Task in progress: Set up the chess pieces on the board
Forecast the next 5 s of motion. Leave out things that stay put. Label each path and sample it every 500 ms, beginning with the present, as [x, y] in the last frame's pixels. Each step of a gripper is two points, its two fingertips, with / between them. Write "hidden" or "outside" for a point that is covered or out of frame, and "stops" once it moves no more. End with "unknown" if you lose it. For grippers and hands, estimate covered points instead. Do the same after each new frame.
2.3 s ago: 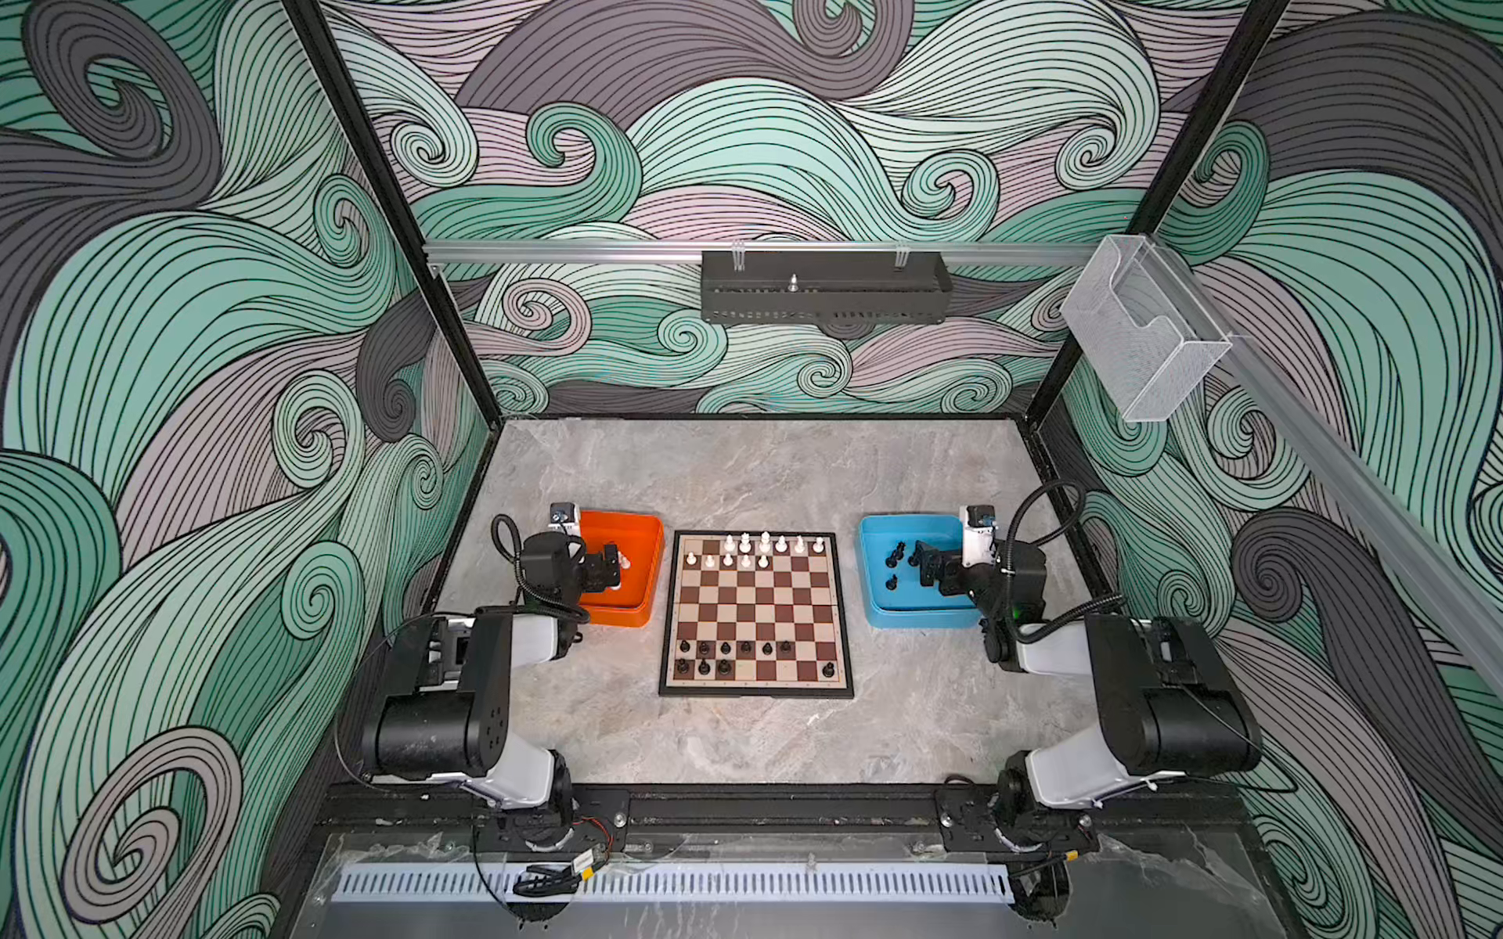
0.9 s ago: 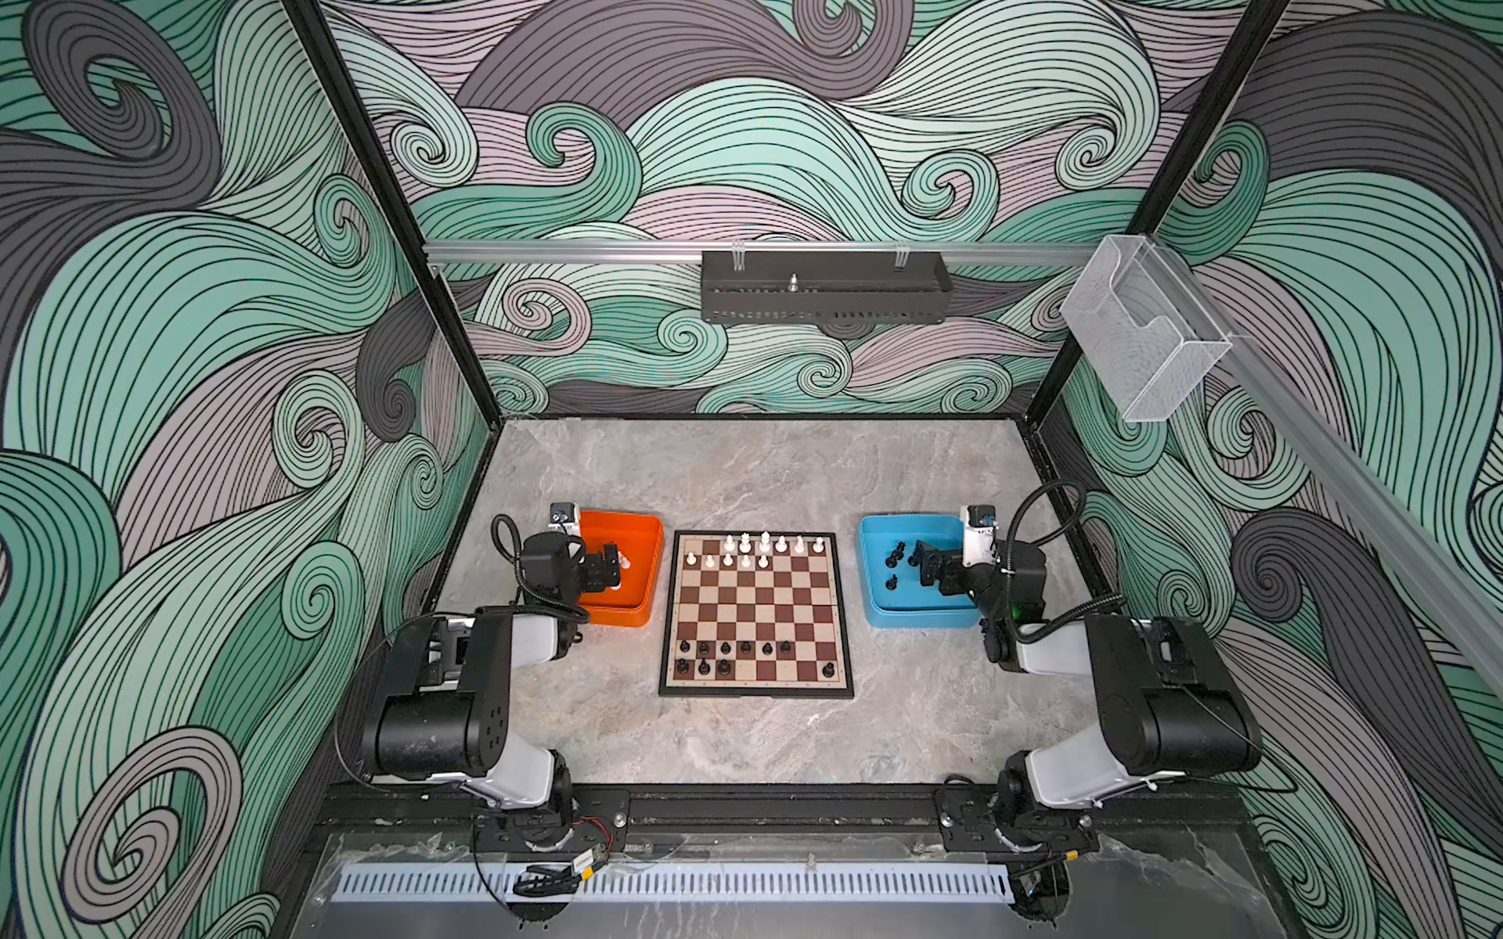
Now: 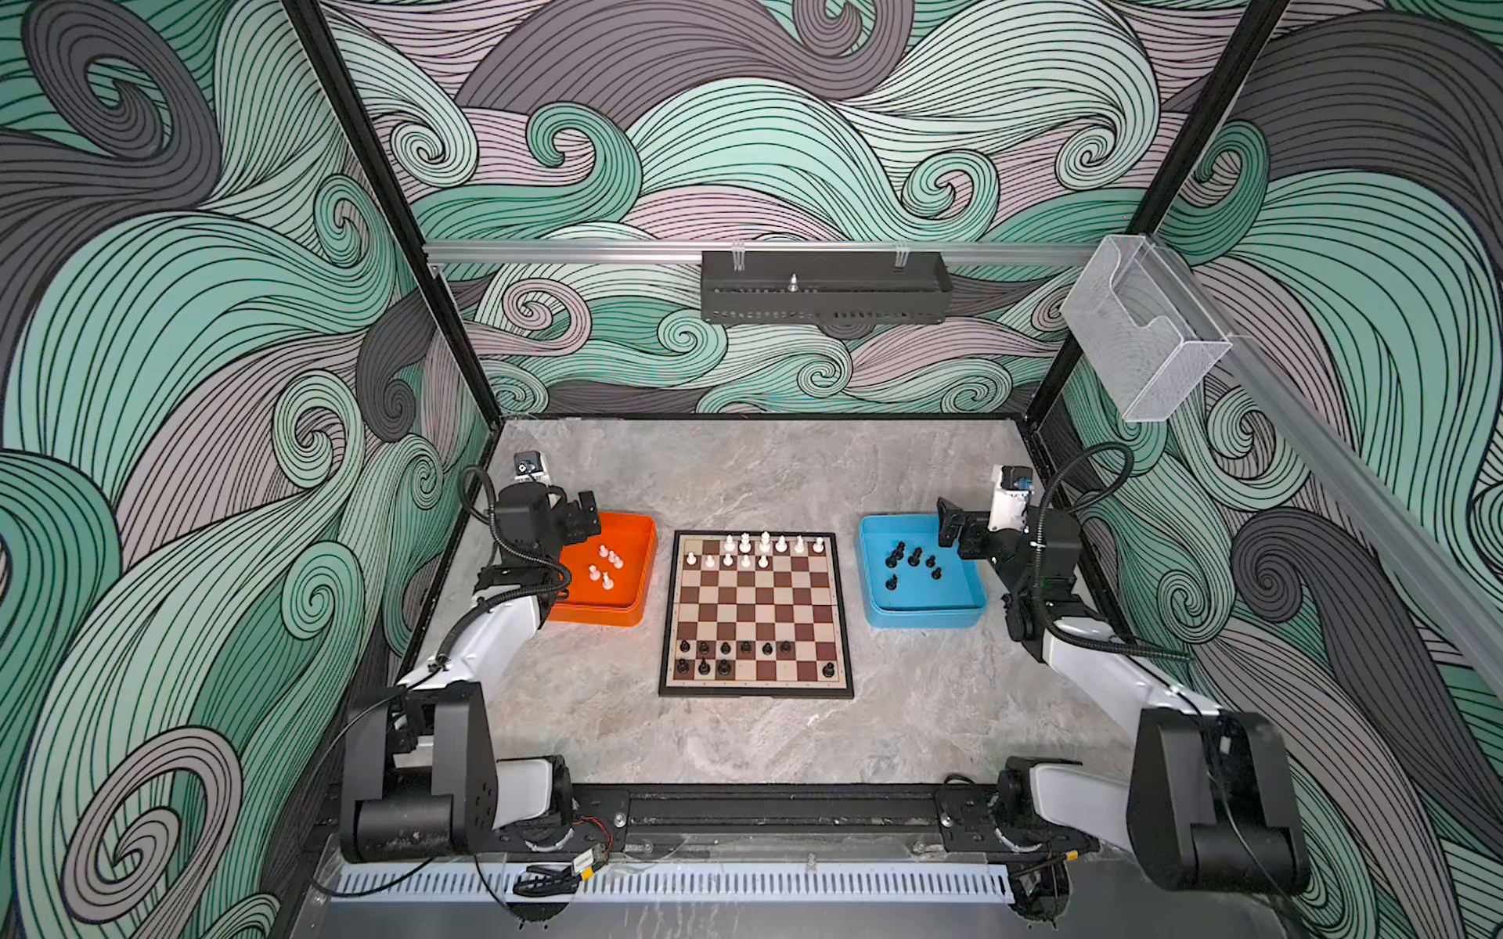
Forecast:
robot's left gripper: [525, 504]/[583, 493] [473, 459]/[537, 436] [544, 418]/[603, 412] [584, 479]/[639, 479] [617, 481]/[668, 482] [626, 492]/[675, 489] stops
robot's right gripper: [940, 500]/[997, 500] [953, 451]/[1010, 464] [934, 493]/[988, 506] [922, 534]/[967, 541] [911, 532]/[949, 536] [912, 539]/[942, 542] [909, 544]/[936, 547] [910, 547]/[936, 550] [909, 549]/[929, 552] stops

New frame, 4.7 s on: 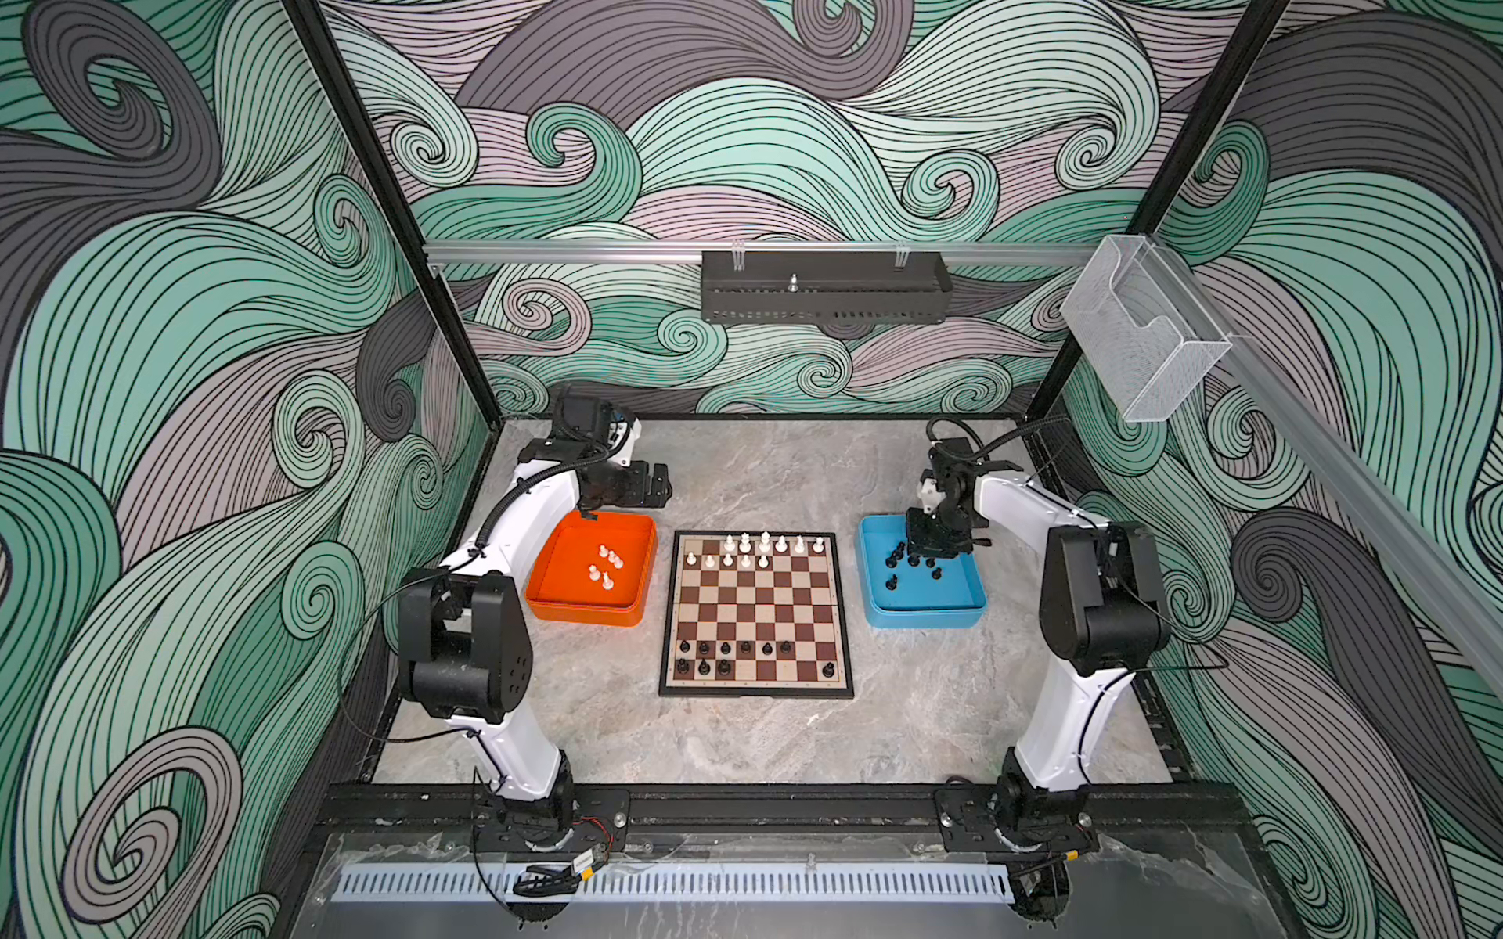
robot's right gripper: [908, 552]/[922, 554] [909, 550]/[919, 552] [910, 550]/[917, 551] [912, 550]/[919, 551] [900, 522]/[908, 522] [814, 587]/[821, 584] [781, 619]/[788, 615] [766, 652]/[773, 646] [762, 663]/[768, 657] stops

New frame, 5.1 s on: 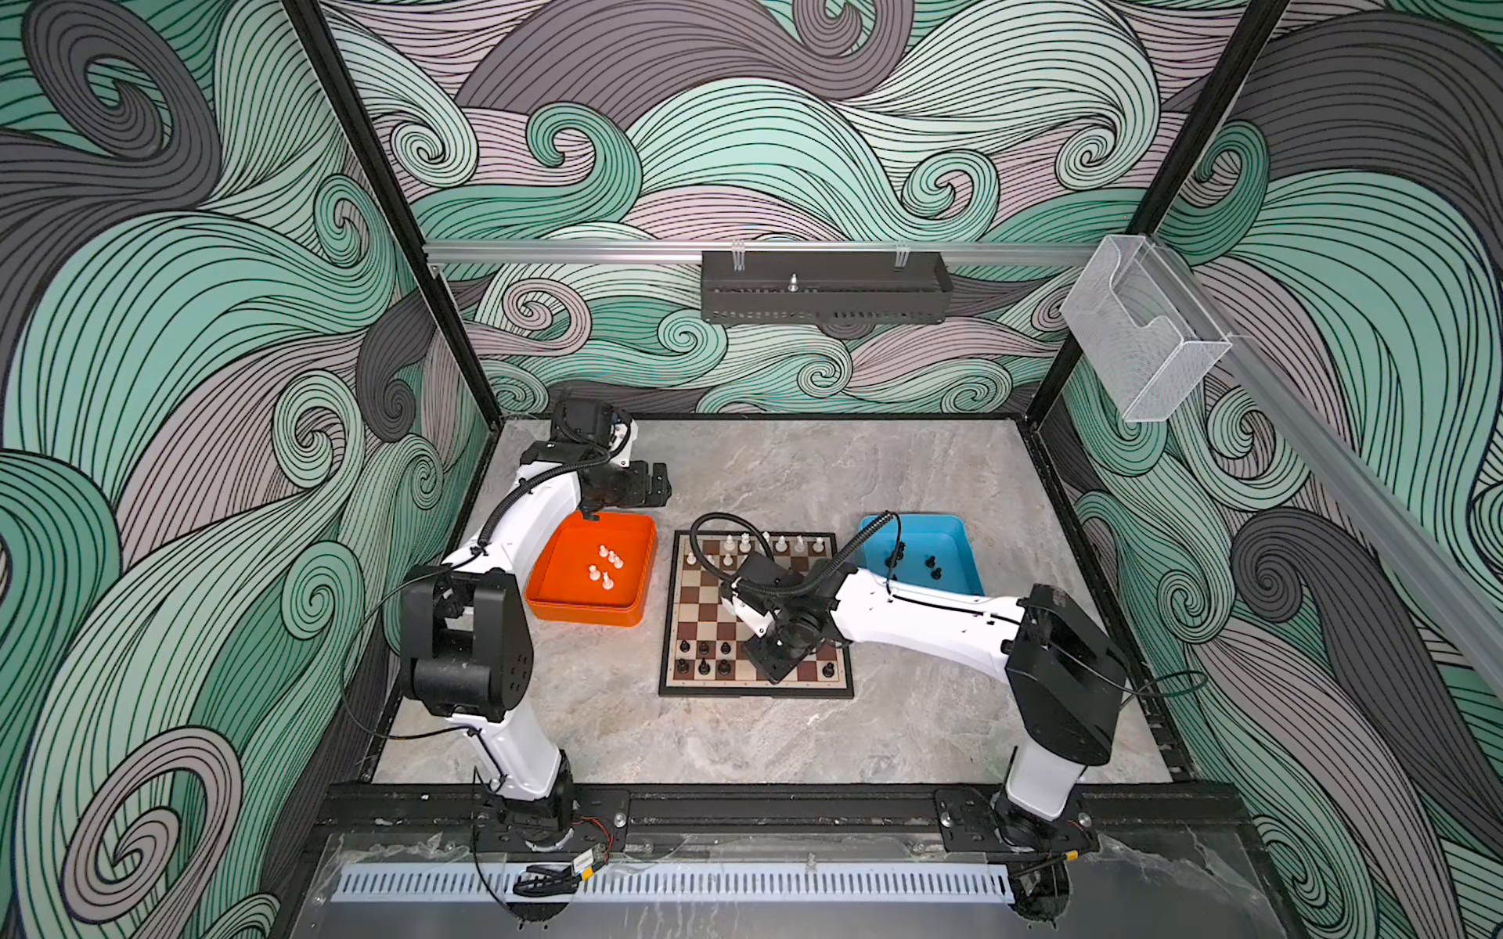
robot's right gripper: [762, 666]/[769, 660] [762, 667]/[769, 660] [760, 668]/[772, 658] [760, 667]/[768, 659] [760, 664]/[767, 658] [757, 663]/[764, 657] [759, 660]/[765, 654] [759, 663]/[765, 657] [757, 665]/[767, 656] [754, 669]/[774, 654] [763, 628]/[796, 607]

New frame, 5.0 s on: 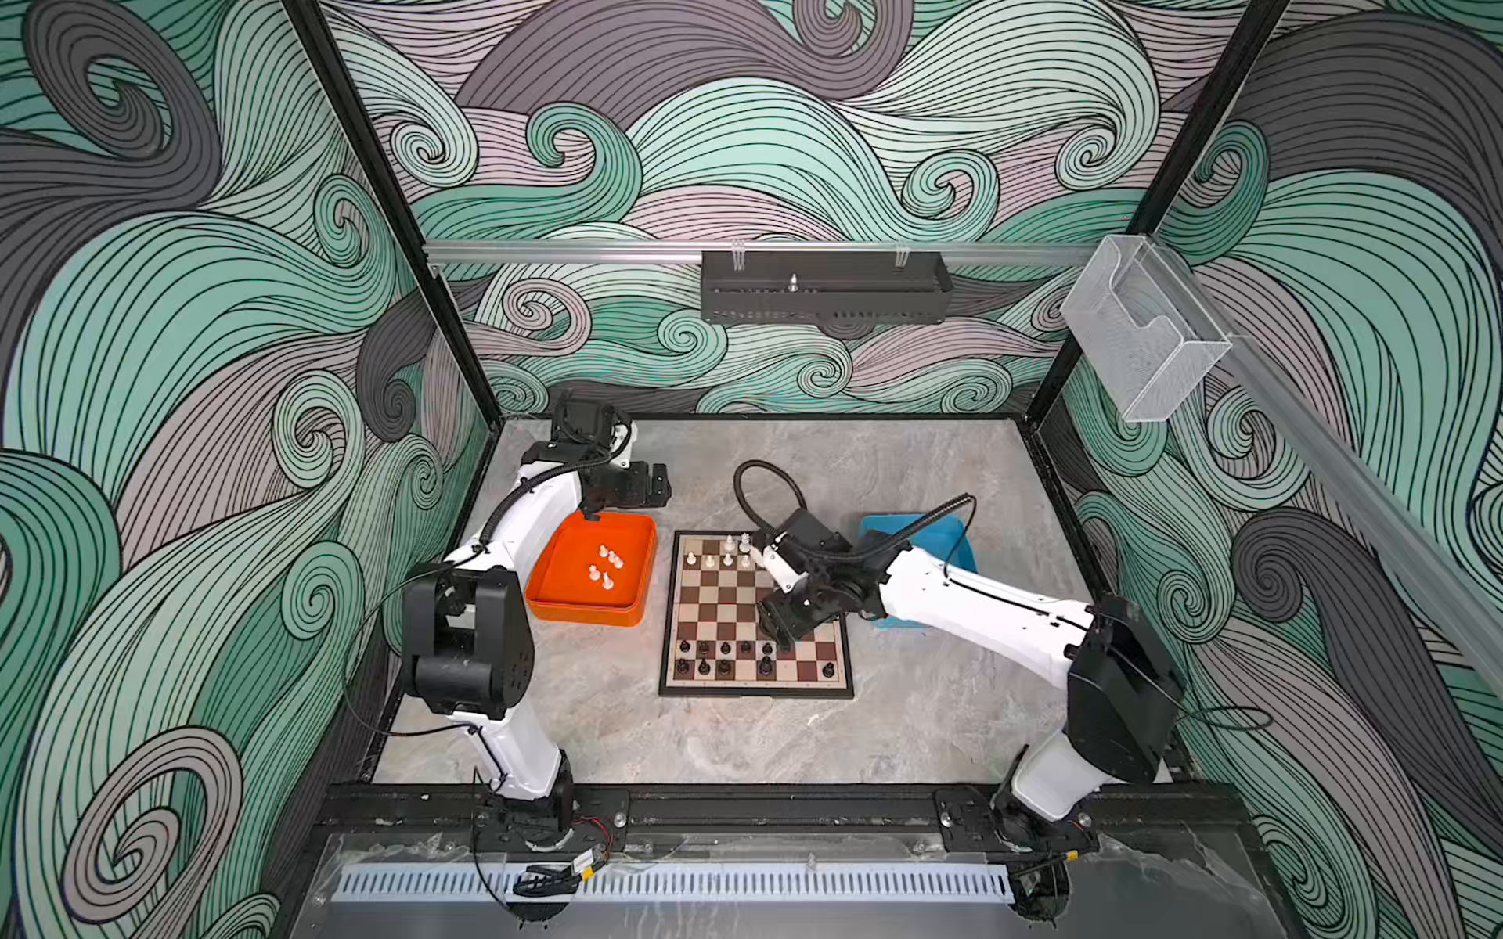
robot's left gripper: [620, 496]/[671, 493] [655, 495]/[706, 498] [689, 476]/[740, 486] [710, 472]/[760, 484] [711, 478]/[760, 492] [710, 479]/[759, 494] [710, 479]/[759, 494] [710, 479]/[758, 494] [711, 479]/[760, 494] [705, 478]/[754, 487] [649, 474]/[699, 467]
robot's right gripper: [763, 628]/[796, 607] [825, 540]/[880, 531] [873, 521]/[929, 521] [892, 532]/[930, 537] [893, 534]/[916, 538] [895, 545]/[913, 548] [895, 544]/[908, 547] [897, 548]/[904, 550] [898, 547]/[904, 548] [902, 529]/[908, 530] [853, 531]/[859, 531]

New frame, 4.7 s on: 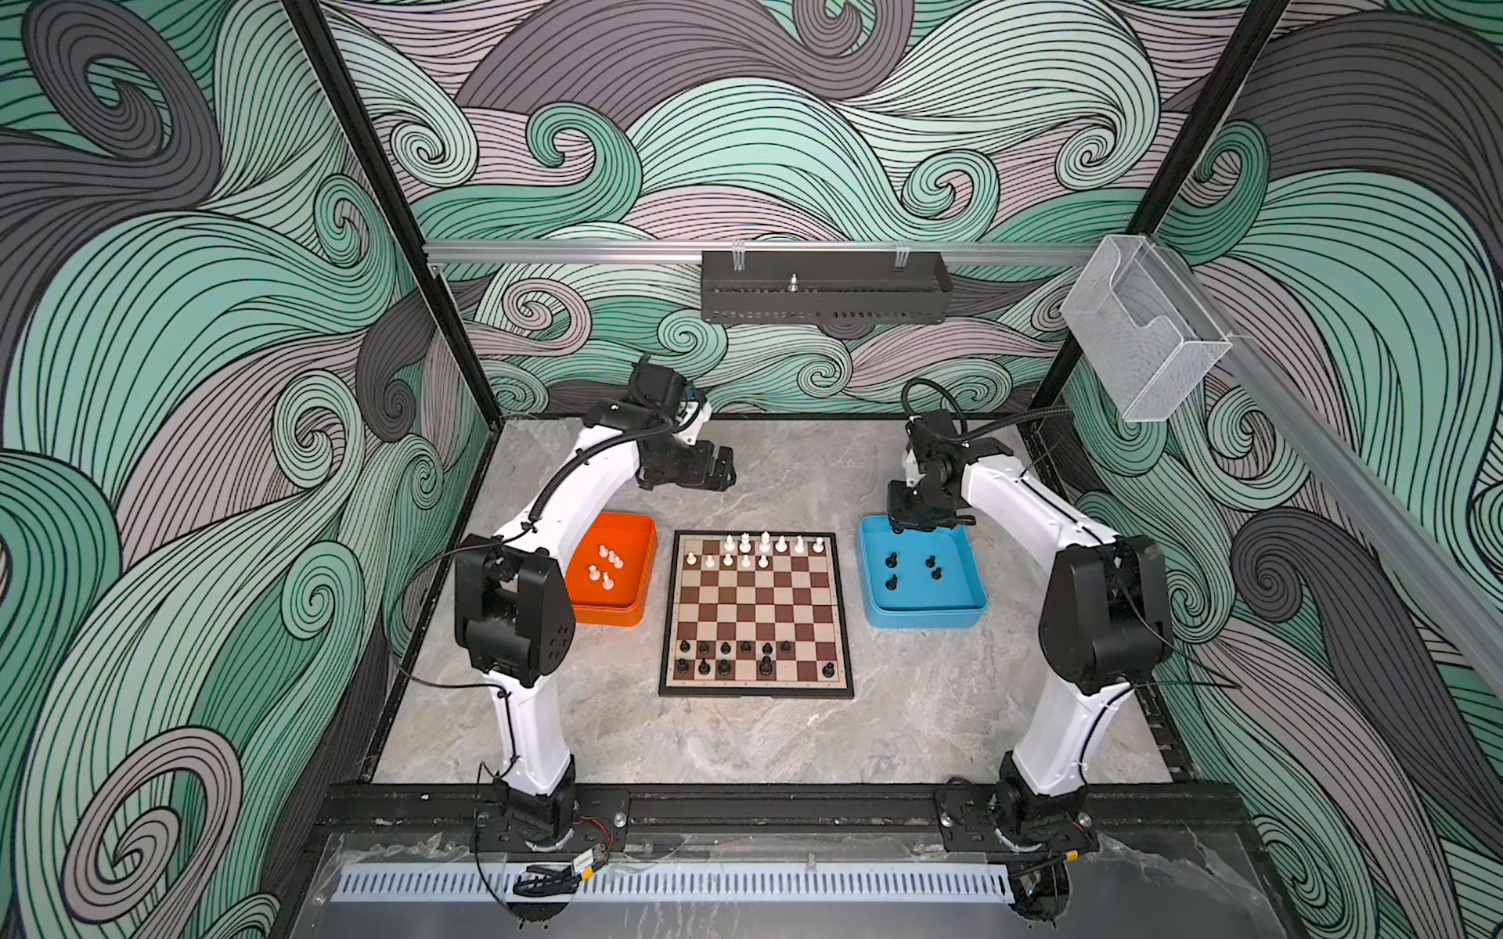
robot's left gripper: [683, 476]/[733, 479] [611, 485]/[658, 466] [576, 507]/[618, 477] stops
robot's right gripper: [895, 523]/[901, 524] [800, 564]/[806, 563] [759, 629]/[765, 625] [745, 657]/[750, 652] [742, 667]/[747, 661] stops

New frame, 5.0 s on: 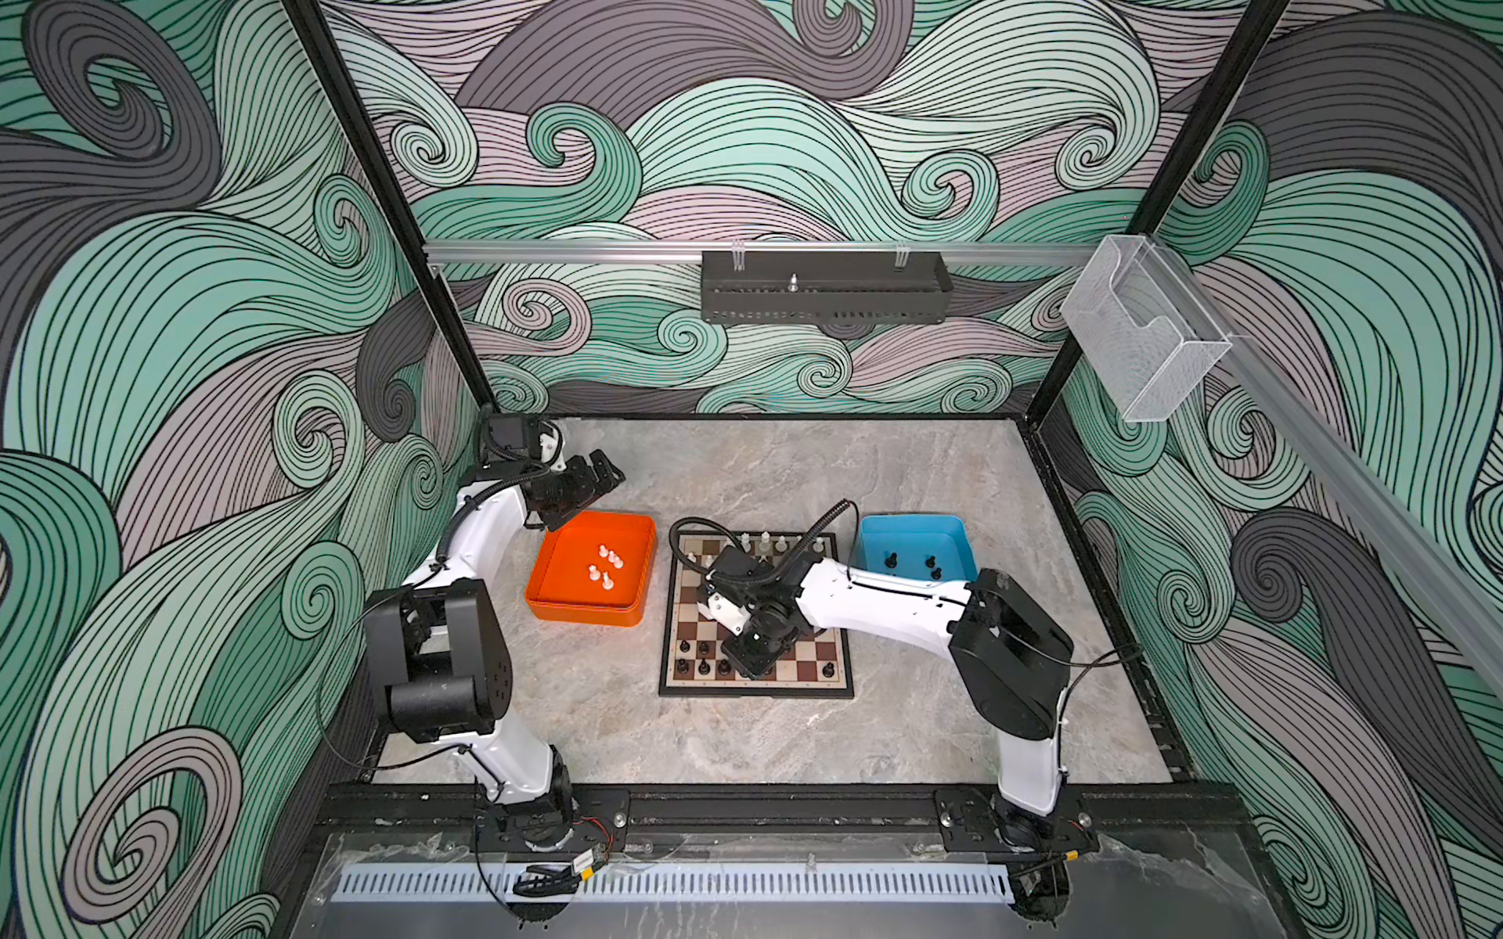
robot's left gripper: [581, 506]/[622, 477] [581, 506]/[622, 477] [581, 506]/[622, 476] [582, 508]/[623, 478] [582, 508]/[623, 478] [582, 508]/[623, 478] [583, 508]/[623, 478] [584, 508]/[624, 478] [584, 508]/[624, 478] [581, 510]/[622, 480] [546, 534]/[595, 504]
robot's right gripper: [740, 671]/[748, 663] [741, 670]/[750, 661] [739, 667]/[748, 658] [738, 667]/[748, 657] [738, 665]/[749, 654] [740, 664]/[749, 655] [740, 663]/[748, 654] [741, 664]/[748, 656] [739, 663]/[748, 654] [733, 631]/[748, 615] [816, 492]/[870, 485]

